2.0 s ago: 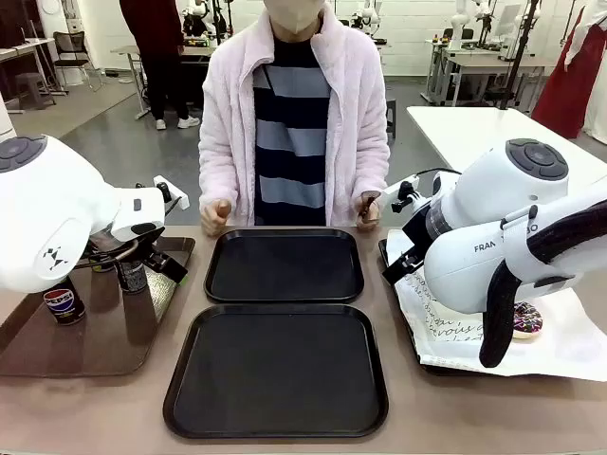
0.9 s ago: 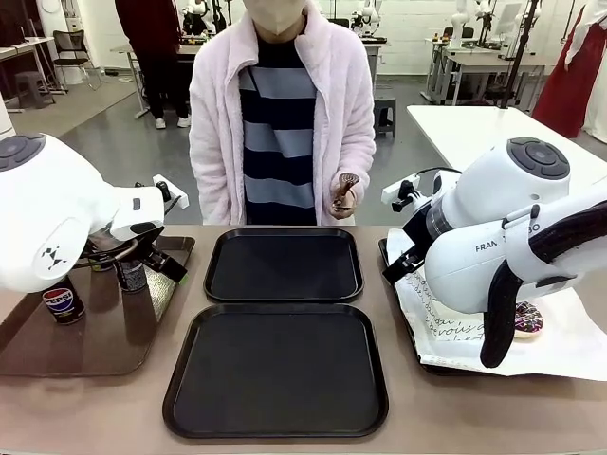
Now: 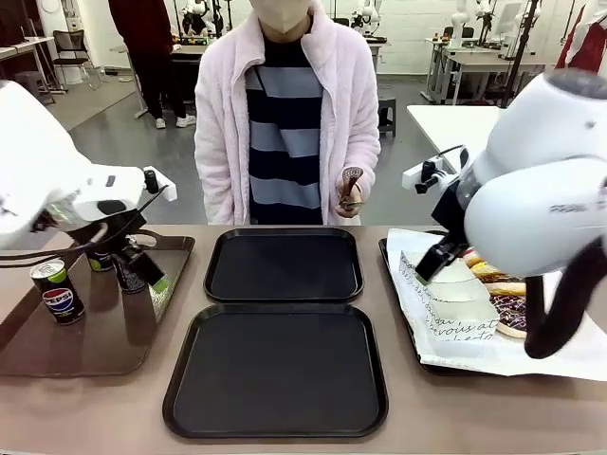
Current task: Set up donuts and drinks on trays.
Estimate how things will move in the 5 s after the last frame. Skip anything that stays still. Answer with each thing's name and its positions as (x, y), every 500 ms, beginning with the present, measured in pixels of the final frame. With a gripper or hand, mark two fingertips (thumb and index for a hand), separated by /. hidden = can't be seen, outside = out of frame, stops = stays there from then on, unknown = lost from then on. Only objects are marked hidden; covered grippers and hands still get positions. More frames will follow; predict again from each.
red iced donut: (483, 256) (483, 256) (483, 256) (483, 256) (483, 256) (483, 256) (483, 256) (483, 256) (483, 242) (478, 222) (457, 197)
metal tongs: (350, 190) (357, 187) (355, 184) (352, 183) (346, 184) (348, 186) (411, 190) (485, 217) (490, 218) (476, 209) (449, 193)
hand on the left: outside outside outside outside outside outside outside outside outside (302, 199)/(299, 209) (359, 235)/(364, 237)
hand on the right: (340, 191)/(346, 204) (347, 191)/(353, 202) (346, 190)/(352, 202) (345, 190)/(350, 202) (345, 191)/(350, 203) (348, 193)/(354, 205) (410, 186)/(425, 199) (475, 206)/(498, 214) (480, 209)/(502, 213) (467, 203)/(485, 207) (438, 191)/(452, 197)
robot's left gripper: (161, 289)/(134, 266) (112, 303)/(92, 274) (126, 296)/(106, 274) (43, 243)/(62, 255) outside/(2, 244) outside outside outside outside outside outside
robot's right gripper: (455, 255)/(422, 280) (496, 267)/(461, 297) (487, 268)/(452, 290) (540, 249)/(526, 230) (605, 299)/outside outside outside stops

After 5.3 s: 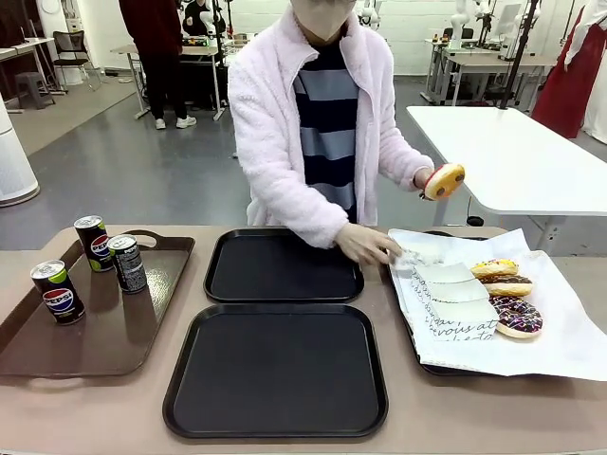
black Pepsi can: (58, 292) (58, 292) (58, 292) (58, 292) (58, 292) (57, 292) (55, 291) (53, 280) (43, 255) (50, 246) (85, 252)
red iced donut: (444, 182) (372, 188) (300, 193) (295, 215) (308, 242) (318, 263) stops
white paper box with lettering: (417, 258) (357, 235) (296, 212) (295, 229) (309, 255) (321, 277) stops
metal tongs: (433, 184) (387, 186) (341, 188) (344, 185) (358, 180) (366, 177) (346, 180) (340, 181) (359, 180) (385, 178) (403, 176)
hand on the left: (394, 256)/(402, 253) (334, 227)/(338, 231) (275, 197)/(275, 208) (269, 206)/(268, 219) (278, 225)/(276, 239) (278, 231)/(276, 244) (251, 197)/(252, 205) (242, 197)/(243, 204) (270, 194)/(270, 203) (329, 212)/(331, 221) (406, 263)/(416, 266)
hand on the right: (421, 184)/(432, 191) (387, 183)/(389, 191) (352, 182)/(347, 192) (349, 182)/(346, 192) (354, 181)/(356, 191) (354, 182)/(360, 192) (336, 186)/(342, 197) (330, 186)/(337, 196) (346, 185)/(354, 195) (367, 184)/(378, 193) (379, 183)/(395, 191)
robot's left gripper: outside (22, 264)/outside (62, 270)/(17, 263) (59, 271)/(14, 265) (66, 276)/(21, 269) (56, 292)/(49, 291) (65, 286)/(36, 283) (66, 278)/(37, 276) (48, 233)/(12, 230) (48, 237)/(13, 235) (103, 246)/(70, 239)

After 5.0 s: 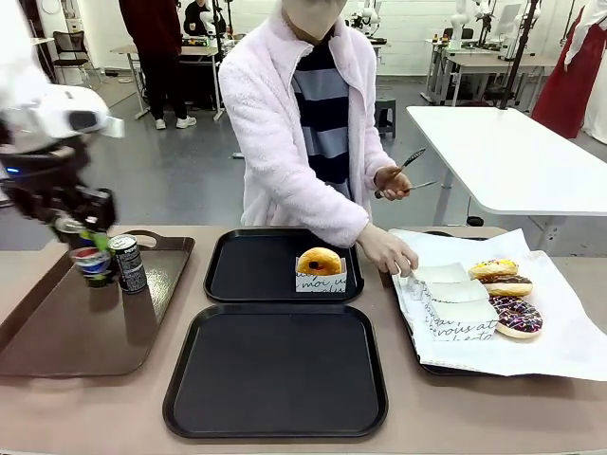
black Pepsi can: (85, 252) (145, 255) (134, 282) (98, 300) (98, 301) (124, 293) (164, 275) (113, 290) (27, 320) (32, 320) (37, 320)
yellow iced donut: (493, 271) (493, 271) (493, 271) (493, 271) (448, 224) (343, 191) (283, 189) (293, 230) (310, 286) (317, 331) (325, 376)
white paper box with lettering: (438, 282) (334, 241) (252, 215) (263, 209) (272, 214) (277, 213) (281, 210) (294, 251) (311, 313) (318, 349) (326, 386)
metal tongs: (403, 176) (412, 189) (453, 208) (514, 239) (467, 205) (379, 185) (330, 184) (345, 181) (366, 175) (356, 179) (345, 183)
hand on the left: (406, 263)/(416, 266) (309, 222)/(315, 232) (235, 196)/(233, 209) (243, 190)/(244, 204) (252, 195)/(253, 209) (257, 195)/(259, 208) (260, 191)/(262, 203) (270, 228)/(272, 244) (278, 272)/(278, 293) (257, 238)/(256, 253) (237, 205)/(233, 213)
hand on the right: (379, 183)/(395, 191) (394, 190)/(412, 199) (439, 197)/(464, 209) (503, 226)/(533, 227) (463, 196)/(486, 204) (386, 178)/(391, 189) (340, 175)/(336, 188) (348, 178)/(350, 189) (363, 182)/(371, 189) (354, 187)/(362, 193) (345, 191)/(353, 197)
robot's left gripper: (103, 246)/(70, 239) (197, 238)/(168, 231) (152, 275)/(124, 264) (108, 296)/(80, 283) (107, 297)/(80, 283) (123, 294)/(95, 281) (189, 266)/(162, 257) (114, 296)/(88, 281) (31, 311)/(4, 295) (33, 315)/(8, 298) (36, 314)/(11, 298)

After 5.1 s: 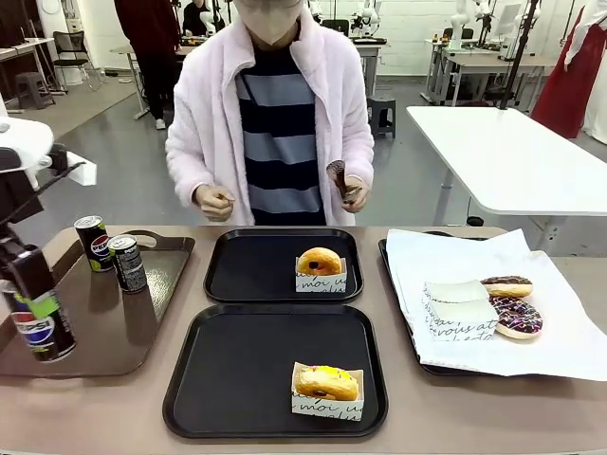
black Pepsi can: (38, 319) (167, 270) (230, 259) (237, 270) stops
chocolate iced donut: (506, 286) (506, 286) (506, 286) (506, 286) (506, 286) (506, 286) (493, 257) (454, 225) (427, 201) (426, 188) (415, 184)
white paper box with lettering: (455, 300) (455, 300) (455, 300) (455, 300) (455, 300) (455, 300) (455, 300) (455, 300) (455, 300) (455, 300) (402, 254)
metal tongs: (343, 184) (336, 185) (343, 187) (397, 198) (510, 233) (536, 251) (512, 235) (458, 215) (420, 201) (415, 196) (407, 195)
hand on the left: (232, 198)/(229, 205) (237, 189)/(235, 195) outside outside (272, 188)/(271, 195) (274, 187)/(272, 195) (271, 188)/(268, 195) (279, 185)/(277, 193) (320, 206)/(322, 216) (407, 264)/(416, 277) (377, 232)/(383, 247)
hand on the right: (343, 192)/(351, 198) (337, 190)/(343, 197) (344, 191)/(351, 199) (397, 197)/(411, 208) (504, 219)/(532, 229) (535, 235)/(559, 249) (509, 224)/(532, 232) (450, 207)/(468, 214) (408, 195)/(422, 203) (403, 191)/(416, 200) (397, 192)/(409, 201)
robot's left gripper: (49, 311)/(24, 294) (202, 264)/(178, 253) (242, 252)/(219, 244) (247, 266)/(224, 258) (248, 263)/(221, 254) (251, 263)/(216, 250) (251, 261)/(215, 249) (254, 251)/(214, 240) (181, 273)/(136, 257) (183, 277)/(139, 259) (164, 242)/(118, 233)

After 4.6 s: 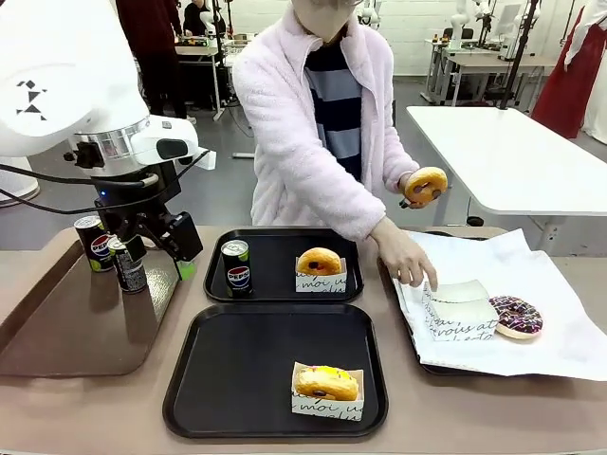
black Pepsi can: (127, 264) (127, 264) (127, 264) (127, 264) (127, 264) (127, 264) (127, 264) (128, 264) (127, 265) (117, 253) (99, 243)
chocolate iced donut: (426, 186) (413, 183) (381, 183) (320, 187) (307, 204) (324, 228) (322, 232) (320, 236) stops
white paper box with lettering: (455, 300) (389, 243) (336, 208) (303, 208) (301, 220) (321, 240) (320, 242) stops
metal tongs: (414, 194) (406, 195) (387, 192) (353, 185) (351, 180) (371, 177) (365, 182) (360, 186) (364, 191) (453, 226) (510, 265)
hand on the left: (424, 276)/(435, 289) (366, 221)/(370, 236) (318, 188)/(318, 205) (284, 188)/(286, 205) (283, 201)/(286, 217) (304, 224)/(307, 235) (278, 211)/(280, 221) (252, 198)/(254, 207) (243, 192)/(245, 201) (252, 190)/(254, 200) (257, 186)/(259, 196)
hand on the right: (402, 190)/(414, 199) (396, 193)/(407, 202) (383, 191)/(390, 200) (359, 181)/(359, 191) (358, 178)/(359, 188) (374, 181)/(379, 190) (364, 184)/(371, 192) (354, 187)/(362, 194) (354, 187)/(365, 197) (436, 211)/(453, 217) (493, 249)/(514, 248)
robot's left gripper: (185, 276)/(141, 259) (147, 227)/(100, 221) (135, 210)/(87, 209) (131, 210)/(84, 209) (138, 230)/(92, 229) (144, 246)/(100, 246) (152, 255)/(109, 255) (140, 261)/(121, 261) (126, 267)/(123, 267) (133, 256)/(106, 255) (106, 242)/(75, 238)

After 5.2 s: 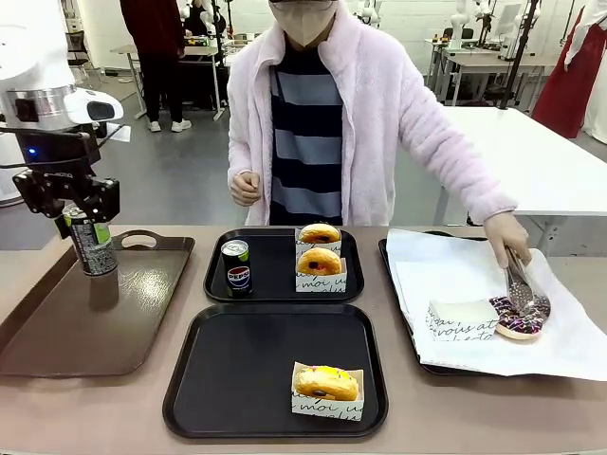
black Pepsi can: (90, 240) (94, 245) (104, 258) (121, 290) (136, 324) (161, 329) (210, 310) (240, 302) (184, 332) (152, 342) (160, 338)
dark donut with colourful sprinkles: (516, 318) (512, 301) (458, 236) (434, 210) (427, 193) (378, 163) (305, 162) (311, 167) (314, 197) (317, 265) (320, 324)
white paper box with lettering: (463, 320) (463, 320) (463, 320) (463, 320) (424, 285) (309, 193) (300, 188) (309, 192) (316, 212) (320, 282) (320, 336)
metal tongs: (519, 280) (511, 266) (446, 217) (416, 196) (413, 186) (389, 164) (352, 157) (359, 155) (366, 162) (389, 172) (396, 177)
hand on the left: (257, 184)/(259, 194) (256, 181)/(258, 191) (319, 192)/(320, 204) (427, 305)/(443, 312) (406, 271)/(418, 281) (284, 176)/(294, 192) (275, 170)/(283, 185) (286, 174)/(291, 189) (291, 194)/(296, 209) (296, 256)/(291, 283) (301, 306)/(284, 345)
hand on the right: (504, 265)/(526, 262) (498, 258)/(514, 252) (431, 218)/(447, 218) (400, 198)/(417, 198) (398, 191)/(413, 190) (386, 175)/(397, 179) (366, 155)/(364, 168) (372, 150)/(370, 162) (381, 163)/(380, 176) (382, 179)/(390, 186) (383, 182)/(393, 189)
robot's left gripper: (101, 241)/(69, 237) (104, 246)/(73, 242) (112, 256)/(81, 252) (130, 293)/(99, 286) (140, 329)/(111, 317) (168, 338)/(141, 323) (223, 315)/(197, 300) (247, 309)/(222, 297) (183, 341)/(162, 324) (150, 351)/(133, 332) (165, 343)/(147, 326)

